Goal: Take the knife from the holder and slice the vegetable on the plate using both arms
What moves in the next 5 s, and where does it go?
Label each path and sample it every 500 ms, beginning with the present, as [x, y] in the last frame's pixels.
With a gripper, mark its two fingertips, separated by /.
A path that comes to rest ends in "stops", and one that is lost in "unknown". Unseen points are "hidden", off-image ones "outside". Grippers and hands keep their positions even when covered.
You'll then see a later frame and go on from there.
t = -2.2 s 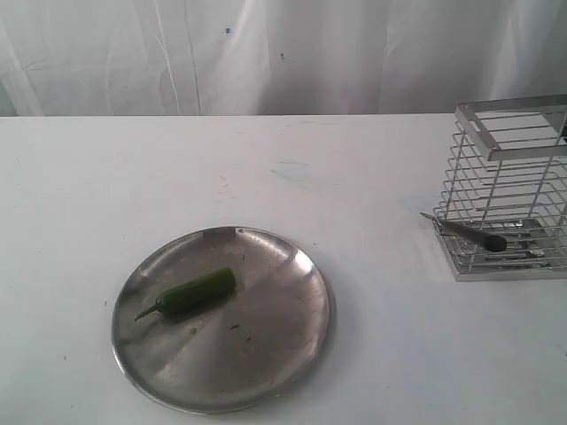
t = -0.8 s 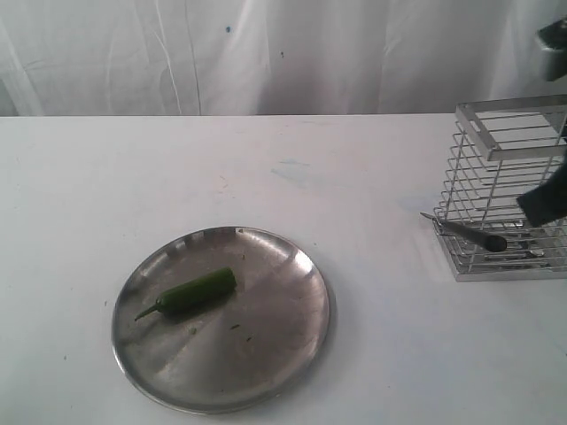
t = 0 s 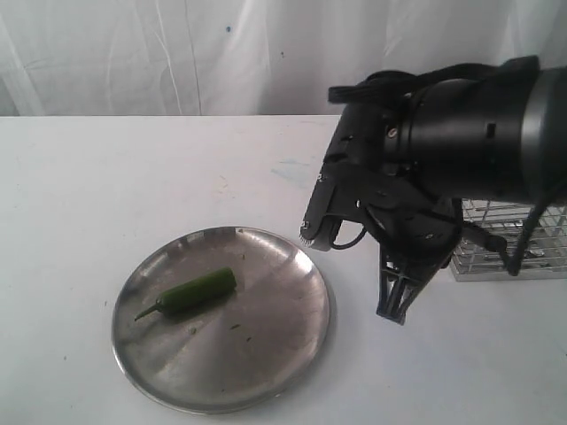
black knife: [470, 233] [470, 233] [470, 233] hidden hidden hidden [486, 214] [470, 182] [357, 201] [361, 279] [355, 268]
wire knife holder: [510, 189] [510, 189] [510, 189] [509, 189] [507, 187] [508, 190] [511, 187] [516, 178] stops
robot's right gripper: [436, 257]/[437, 256] [441, 259]/[451, 211] [473, 279]/[483, 230] [492, 250]/[496, 228] [499, 232]/[506, 213] [510, 258]/[515, 238] [527, 226]/[535, 206] [554, 194]/outside [366, 230]/[385, 229] [377, 315]/[394, 319] [362, 308]/[378, 314]

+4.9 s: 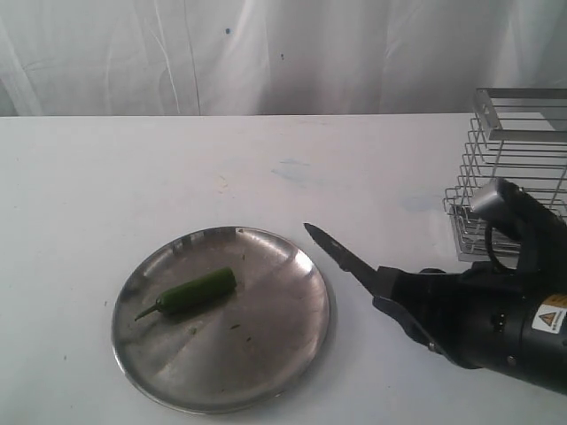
black knife: [361, 271] [328, 257] [314, 277] [315, 274] [315, 285] [304, 305] [293, 325] [291, 328] [291, 326] [293, 329] [296, 334]
green cucumber: [194, 292] [194, 292] [194, 292] [194, 292] [192, 293] [186, 295] [180, 297] stops
robot's right gripper: [371, 305]/[388, 312] [340, 296]/[357, 297] [331, 317]/[348, 315] [343, 309]/[359, 315] [298, 306]/[312, 312] [279, 350]/[293, 354] [302, 385]/[318, 388] [301, 389]/[329, 395] [305, 390]/[343, 396] [337, 384]/[379, 384] [346, 292]/[378, 290]

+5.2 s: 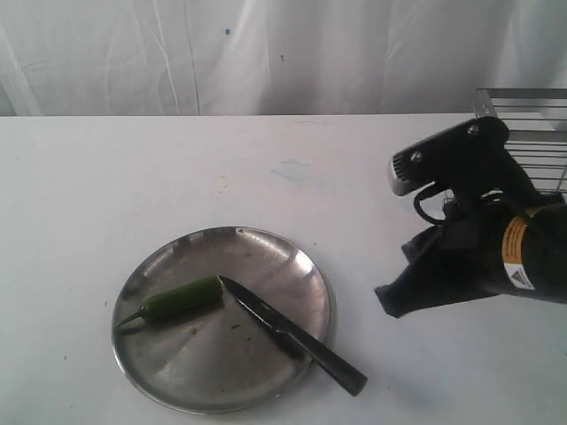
black knife: [297, 336] [297, 336] [297, 336] [297, 336] [297, 336] [297, 336] [273, 344] [280, 310] [290, 262] stops
robot's right gripper: [400, 258]/[424, 246] [450, 317]/[451, 316] [359, 276]/[359, 276] [327, 324]/[363, 315] [316, 353]/[343, 350] [304, 373]/[329, 376] [283, 409]/[298, 410] [290, 389]/[300, 388] [308, 321]/[320, 318] [336, 325]/[349, 315] [332, 332]/[344, 321]

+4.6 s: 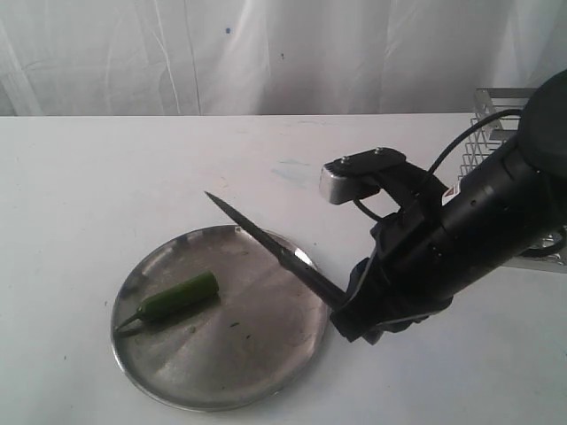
black knife: [291, 262] [288, 261] [286, 259] [287, 260] [289, 263] [290, 263] [304, 255] [318, 248] [330, 242] [325, 245] [287, 271]
green cucumber: [175, 298] [175, 298] [175, 298] [175, 298] [175, 298] [175, 298] [176, 299] [177, 300] [180, 300] [190, 295] [189, 293]
robot's left gripper: outside outside outside [135, 124]/[137, 125] outside [148, 242]/[152, 259] [170, 270]/[180, 309] [171, 272]/[181, 310] [175, 281]/[182, 306] [187, 281]/[194, 305] [190, 207]/[203, 239]
robot's right gripper: [334, 332]/[346, 322] [332, 332]/[344, 321] [328, 326]/[341, 316] [329, 326]/[342, 315] [328, 327]/[340, 317] [327, 326]/[340, 316] [357, 302]/[372, 294] [357, 302]/[372, 294] [357, 302]/[372, 294] [357, 301]/[372, 293] [325, 316]/[342, 310]

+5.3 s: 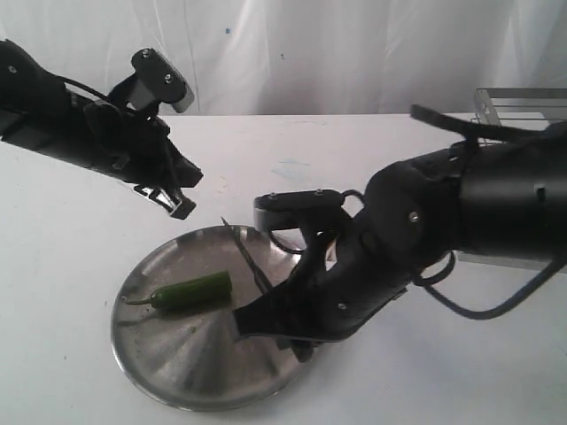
black knife: [264, 286] [245, 295] [247, 304] [243, 308] [242, 310] [241, 313] [241, 314] [241, 314] [241, 314] [248, 321] [258, 336]
green cucumber: [189, 291] [189, 291] [189, 291] [189, 292] [189, 293] [189, 295] [189, 296] [189, 298] [189, 298] [195, 303] [200, 309]
robot's left gripper: [194, 174]/[196, 176] [204, 203]/[206, 204] [214, 220]/[217, 219] [213, 223]/[216, 222] [212, 222]/[214, 222] [221, 222]/[224, 221] [221, 252]/[224, 252] [235, 229]/[237, 229] [220, 256]/[223, 255] [225, 267]/[228, 267] [236, 283]/[239, 283]
robot's right gripper: [279, 348]/[297, 342] [252, 359]/[271, 353] [259, 368]/[278, 362] [249, 370]/[268, 365] [249, 381]/[268, 376] [248, 380]/[266, 375] [249, 381]/[267, 376] [249, 382]/[268, 376] [250, 382]/[268, 377] [260, 394]/[279, 387] outside/[304, 418]

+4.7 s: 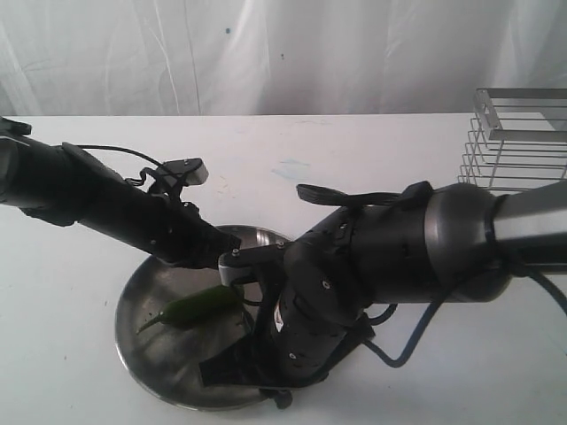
black knife: [252, 326] [261, 344] [263, 327] [261, 321] [253, 329] [289, 277] [308, 250] [308, 252] [303, 261] [278, 295] [259, 313]
green cucumber: [198, 306] [200, 311] [198, 309] [197, 309] [197, 310] [197, 311] [198, 305] [198, 297] [198, 291] stops
robot's left gripper: [227, 269]/[229, 269] [237, 285]/[240, 285] [225, 225]/[228, 225] [189, 225]/[191, 227] [177, 207]/[179, 209] [182, 266]/[193, 300] [192, 290]/[202, 324] [194, 271]/[202, 295] [190, 259]/[208, 300] [191, 215]/[193, 217] [206, 186]/[209, 186]
robot's right gripper: [265, 398]/[283, 392] outside/[304, 418] [282, 413]/[299, 405] [290, 370]/[308, 361] [271, 395]/[290, 385] [320, 346]/[338, 337] [328, 314]/[347, 305] [328, 314]/[346, 306] [324, 330]/[343, 322] [287, 378]/[307, 369] [273, 378]/[291, 371]

